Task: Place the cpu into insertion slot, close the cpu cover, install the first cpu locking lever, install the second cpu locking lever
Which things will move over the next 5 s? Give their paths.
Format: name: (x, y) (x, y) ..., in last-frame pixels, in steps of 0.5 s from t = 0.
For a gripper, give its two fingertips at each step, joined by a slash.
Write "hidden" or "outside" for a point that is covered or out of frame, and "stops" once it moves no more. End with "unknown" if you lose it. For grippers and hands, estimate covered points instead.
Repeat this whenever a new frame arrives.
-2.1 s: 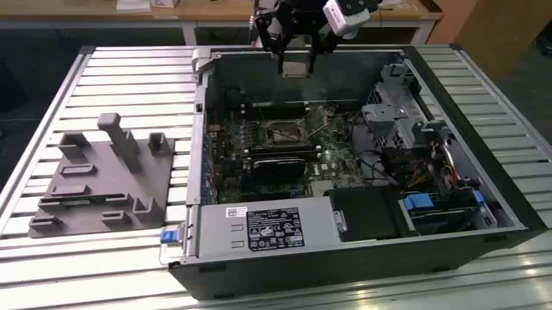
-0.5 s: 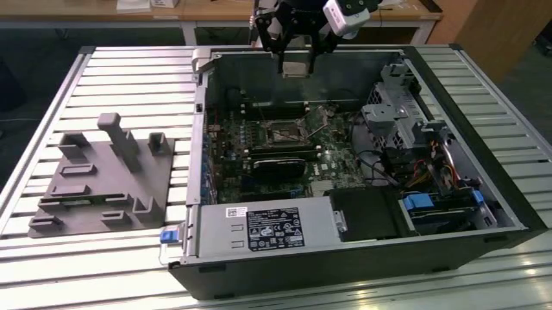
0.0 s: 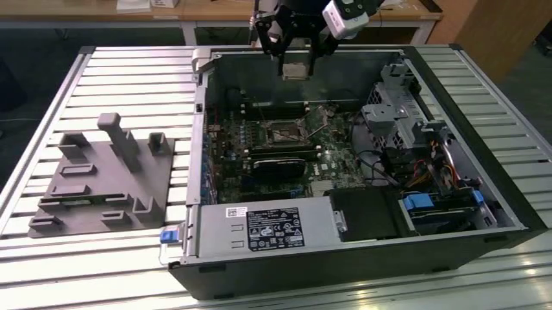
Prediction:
silver cpu chip: (295, 71) (295, 76) (295, 81) (294, 84) (294, 88) (293, 91) (293, 94) (292, 97) (292, 99) stops
gripper: (306, 80)/(281, 80) (306, 83)/(282, 84) (306, 87)/(282, 87) (305, 91)/(281, 91) (304, 94)/(281, 95) (303, 98)/(280, 99) (303, 101)/(280, 101) (302, 103)/(280, 104) (302, 105)/(279, 106) stops

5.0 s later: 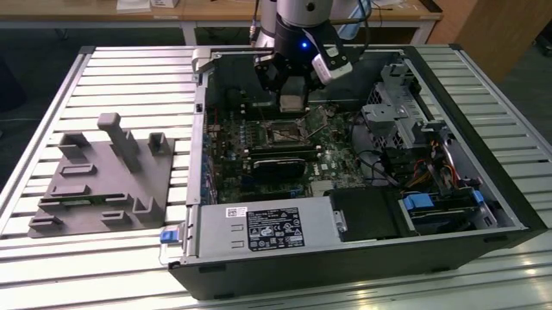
silver cpu chip: (292, 103) (292, 104) (291, 106) (291, 109) (290, 113) (290, 115) stops
gripper: (301, 108)/(279, 109) (301, 109)/(279, 110) (301, 111)/(279, 111) (300, 114)/(279, 115) (300, 117)/(278, 118) (299, 120)/(278, 121) stops

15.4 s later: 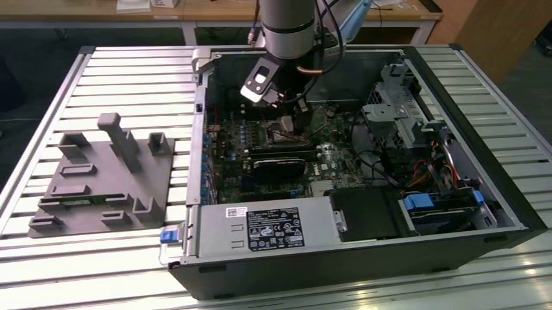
gripper: (298, 137)/(291, 122) (296, 137)/(290, 122) (295, 138)/(289, 123) (293, 139)/(288, 124) (292, 140)/(288, 125) (291, 140)/(287, 125) (290, 139)/(286, 124) (290, 140)/(286, 126) stops

